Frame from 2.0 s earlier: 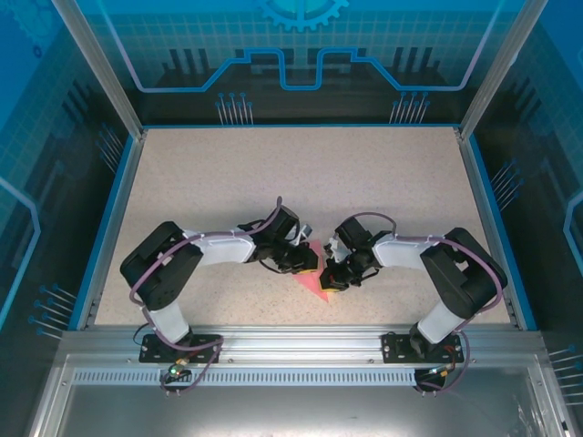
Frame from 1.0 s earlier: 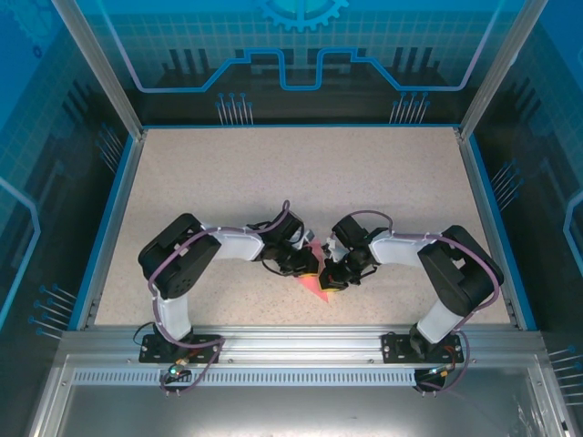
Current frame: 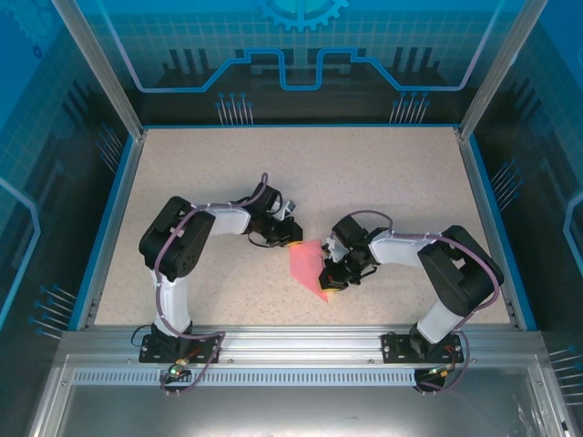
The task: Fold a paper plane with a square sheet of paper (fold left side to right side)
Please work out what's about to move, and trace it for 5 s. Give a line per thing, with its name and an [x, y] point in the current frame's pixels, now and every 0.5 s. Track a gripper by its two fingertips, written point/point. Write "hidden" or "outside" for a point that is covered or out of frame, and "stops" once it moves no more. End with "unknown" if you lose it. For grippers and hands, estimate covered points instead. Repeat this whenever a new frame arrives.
pink folded paper: [309, 266] [309, 266] [309, 266] [309, 266] [311, 266] [313, 220] [319, 215] [321, 213] [322, 212] hidden [320, 249]
robot's left gripper: [300, 241]/[302, 240] [284, 225]/[290, 222] [283, 247]/[293, 242] [298, 259]/[309, 254] [309, 252]/[312, 251] [313, 204]/[314, 203] [317, 196]/[318, 195] [316, 197]/[320, 194] [269, 201]/[287, 195] [221, 205]/[249, 200] [214, 213]/[244, 208]
robot's right gripper: [323, 290]/[323, 290] [321, 289]/[322, 289] [327, 263]/[344, 264] [335, 259]/[355, 265] [334, 258]/[353, 264] [337, 240]/[346, 249] [328, 231]/[332, 240] [328, 230]/[329, 232] [330, 231]/[331, 231] [332, 240]/[333, 239] [323, 258]/[326, 253]

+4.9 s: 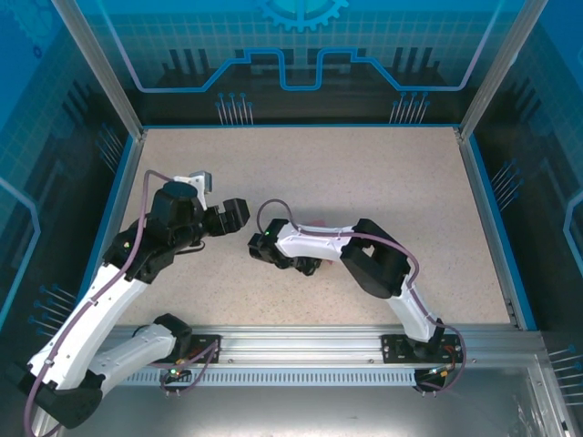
robot's left gripper: [214, 212]/[244, 206] [221, 221]/[251, 216] [262, 243]/[284, 234] [299, 246]/[316, 241] [310, 242]/[313, 242] [305, 244]/[305, 244] [310, 244]/[310, 244] [311, 246]/[311, 246] [294, 248]/[306, 247] [311, 269]/[328, 280] [315, 271]/[334, 283]
robot's right gripper: [325, 253]/[327, 250] [311, 276]/[325, 259] [329, 257]/[360, 245] [354, 250]/[384, 248] [349, 253]/[376, 252] [338, 239]/[351, 244] [328, 239]/[336, 243] [326, 240]/[328, 242] [331, 243]/[331, 243] [333, 237]/[333, 237] [332, 242]/[332, 242]

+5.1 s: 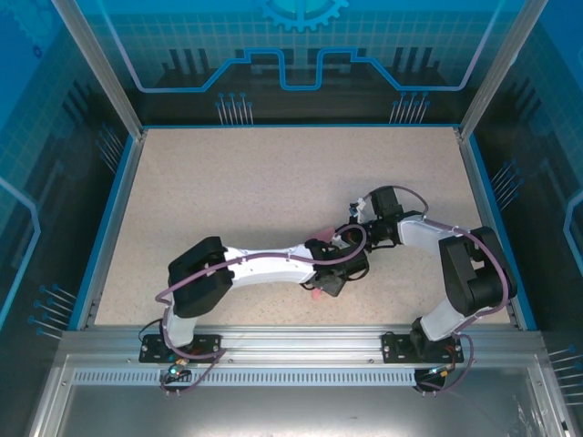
robot's left gripper: [313, 270]/[332, 282] [316, 275]/[327, 282] [319, 280]/[325, 284] [321, 283]/[323, 284] [322, 276]/[324, 277] [321, 272]/[323, 272] [322, 269]/[324, 269] [321, 271]/[322, 271] [321, 271]/[322, 270] [320, 271]/[323, 270] [305, 260]/[312, 256]
robot's right gripper: [332, 242]/[332, 242] [331, 244]/[331, 244] [331, 246]/[331, 246] [329, 236]/[336, 240] [350, 226]/[366, 233] [349, 249]/[368, 256] [334, 256]/[348, 260] [324, 257]/[336, 261] [320, 251]/[329, 255] stops

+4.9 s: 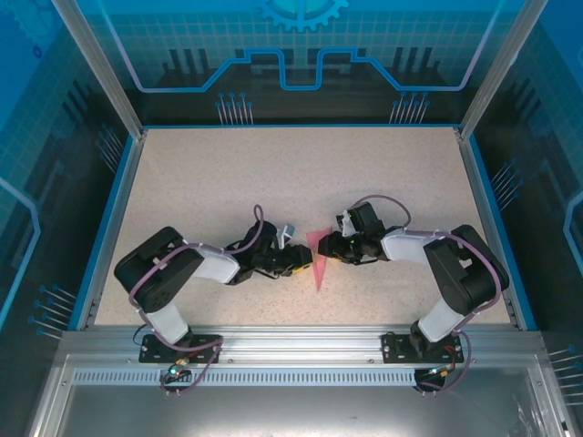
robot's left gripper: [308, 265]/[315, 260] [308, 256]/[314, 252] stops
robot's right gripper: [318, 251]/[328, 255] [318, 251]/[328, 255] [318, 251]/[328, 255] [318, 251]/[327, 255] [315, 244]/[328, 249] [315, 244]/[328, 250] [313, 243]/[327, 249] [311, 243]/[325, 249] [310, 244]/[325, 249] [310, 243]/[325, 249] [315, 237]/[325, 240]

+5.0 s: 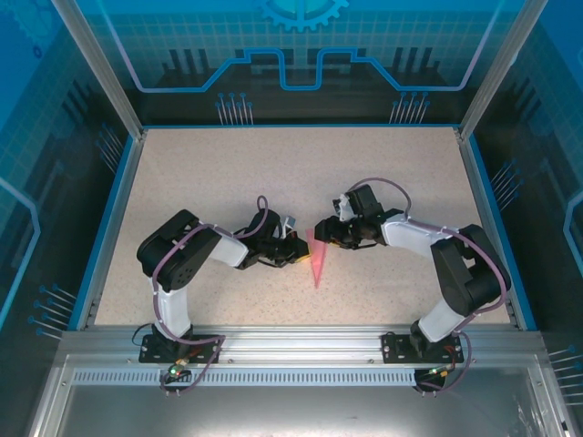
robot's left gripper: [310, 253]/[310, 253] [310, 254]/[310, 254] [310, 254]/[310, 254] [310, 254]/[310, 254] [298, 249]/[304, 245] [313, 264]/[317, 262] [315, 274]/[320, 271] [315, 277]/[320, 275] [315, 278]/[316, 278] stops
robot's right gripper: [315, 237]/[325, 240] [310, 236]/[321, 239] [312, 239]/[323, 242] [314, 242]/[324, 245] [313, 242]/[324, 246] [313, 242]/[323, 246] [313, 242]/[323, 246] [313, 242]/[323, 246] [317, 244]/[322, 245] [316, 258]/[320, 259] [314, 256]/[317, 257]

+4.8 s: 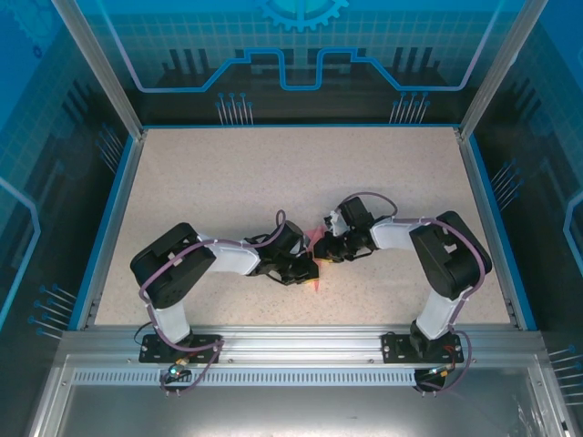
robot's right gripper: [314, 256]/[317, 257] [313, 252]/[317, 253] [315, 236]/[319, 238] [317, 224]/[321, 225] [328, 207]/[332, 208] [310, 248]/[314, 249] [311, 255]/[315, 256] stops

